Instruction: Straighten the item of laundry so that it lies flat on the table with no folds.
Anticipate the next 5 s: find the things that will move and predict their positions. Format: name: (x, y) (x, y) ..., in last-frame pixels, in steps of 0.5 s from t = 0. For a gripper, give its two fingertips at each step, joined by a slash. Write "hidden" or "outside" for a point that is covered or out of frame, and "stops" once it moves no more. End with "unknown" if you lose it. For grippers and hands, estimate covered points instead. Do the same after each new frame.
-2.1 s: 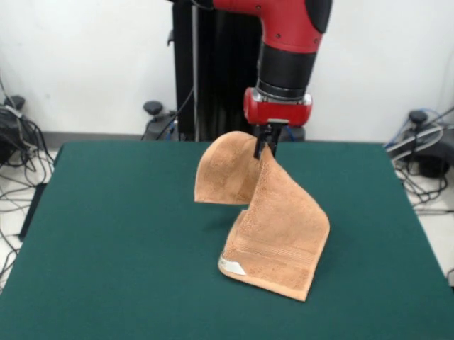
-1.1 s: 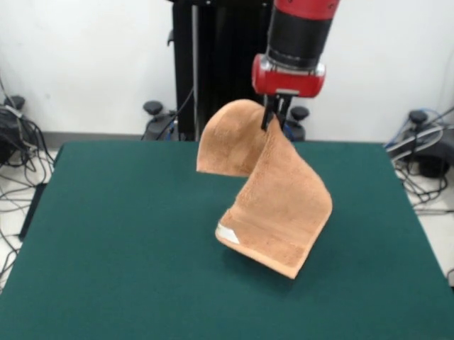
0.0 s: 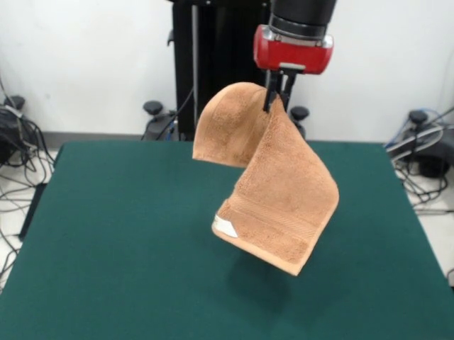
orange towel: (270, 181) (270, 181) (270, 181) (270, 181) (269, 207) (267, 245) stops
gripper: (278, 113)/(278, 113) (278, 113)/(278, 113) (278, 113)/(278, 113) (278, 113)/(278, 113) (282, 113)/(273, 112) (291, 112)/(265, 110) (291, 112)/(265, 110) (291, 124)/(264, 122) (274, 158)/(248, 156) (265, 169)/(241, 168) (266, 175)/(243, 174)

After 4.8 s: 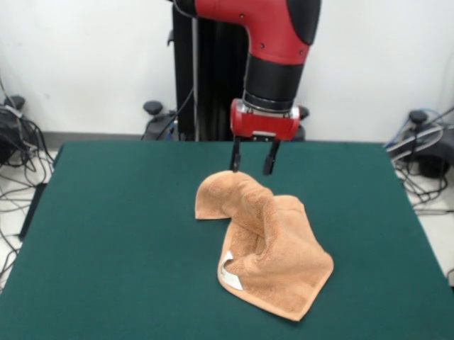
gripper: (266, 173)/(242, 171) (258, 173)/(234, 171) (231, 174)/(207, 172) (237, 187)/(213, 185) (235, 190)/(212, 189) (215, 194)/(193, 192) (231, 201)/(210, 200) (239, 201)/(218, 201) (236, 201)/(215, 201) (225, 200)/(204, 199) (212, 199)/(191, 198)

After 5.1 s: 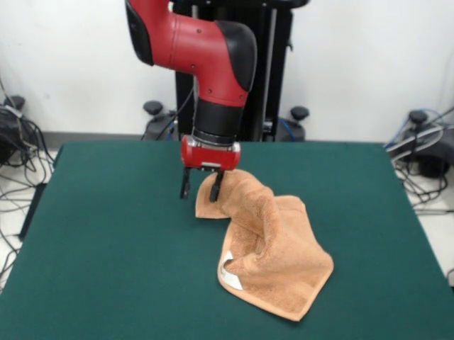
gripper: (211, 201)/(191, 199) (210, 206)/(190, 205) (210, 207)/(190, 206) (204, 204)/(185, 203) (204, 204)/(184, 203) (204, 206)/(185, 204) (206, 208)/(187, 207) (211, 209)/(192, 208) (211, 209)/(192, 208) (211, 209)/(192, 207) (201, 208)/(201, 208)

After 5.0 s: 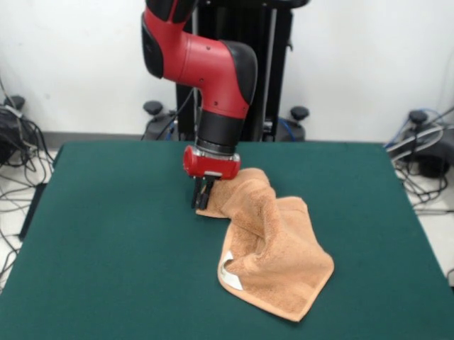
gripper: (201, 208)/(201, 208) (201, 208)/(201, 208) (201, 208)/(201, 208) (203, 208)/(198, 208) (208, 209)/(189, 207) (205, 197)/(185, 195) (194, 179)/(172, 176) (195, 192)/(174, 189) (211, 205)/(190, 203) (225, 211)/(203, 209) (226, 223)/(203, 220)

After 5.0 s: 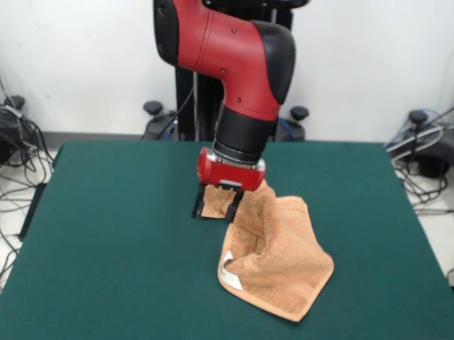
gripper: (226, 222)/(204, 219) (227, 237)/(204, 234) (229, 242)/(207, 239) (240, 238)/(219, 235) (224, 240)/(203, 236) (208, 242)/(184, 238) (223, 229)/(199, 225) (241, 243)/(218, 240) (243, 253)/(220, 250) (244, 261)/(221, 259) (242, 260)/(220, 257)

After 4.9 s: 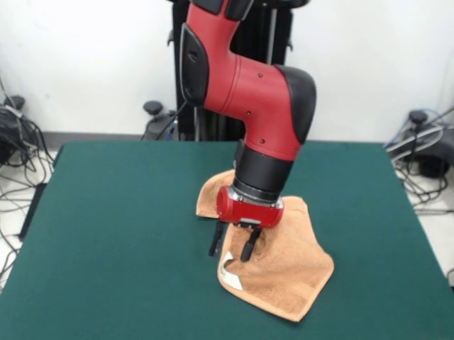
gripper: (243, 260)/(221, 258) (237, 258)/(216, 256) (236, 260)/(215, 257) (231, 266)/(210, 263) (228, 268)/(207, 264) (228, 269)/(207, 265) (228, 269)/(207, 265) (233, 271)/(212, 267) (247, 274)/(226, 269) stops

